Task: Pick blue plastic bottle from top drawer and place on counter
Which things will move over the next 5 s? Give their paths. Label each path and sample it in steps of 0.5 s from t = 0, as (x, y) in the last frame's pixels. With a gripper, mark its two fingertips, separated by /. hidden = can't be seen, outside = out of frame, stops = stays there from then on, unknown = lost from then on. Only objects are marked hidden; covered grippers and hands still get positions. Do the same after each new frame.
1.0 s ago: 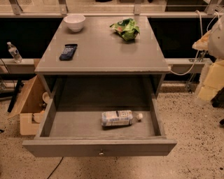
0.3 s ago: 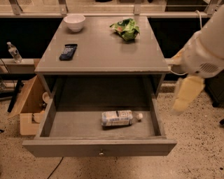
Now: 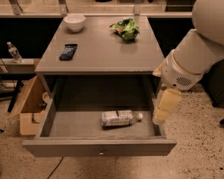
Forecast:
plastic bottle with blue and white label: (121, 118) (121, 118) (121, 118) (121, 118) (121, 118) (121, 118) (121, 118) (121, 118) (122, 117) (126, 111) (131, 104)
robot gripper with yellow fingers: (157, 122)/(154, 73) (153, 124)/(149, 76) (140, 128)/(137, 85) (125, 132)/(125, 92) (118, 133)/(120, 94) (117, 130)/(118, 94) (117, 129)/(117, 95) (117, 128)/(118, 100) (118, 126)/(118, 109) (123, 119)/(123, 103) (127, 112)/(127, 96)

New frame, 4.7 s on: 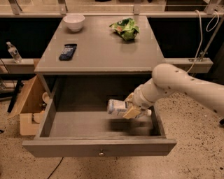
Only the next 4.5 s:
plastic bottle with blue and white label: (128, 109) (132, 101) (137, 93) (144, 78) (145, 60) (141, 50) (133, 50) (128, 50) (131, 50) (134, 50)
robot gripper with yellow fingers: (125, 117)/(125, 101) (129, 110)/(129, 93) (133, 102)/(133, 84) (139, 88)/(139, 70) (139, 69)/(141, 51) (135, 58)/(137, 42) (127, 57)/(131, 42) (121, 56)/(127, 43) (124, 56)/(129, 42) (126, 55)/(132, 42)

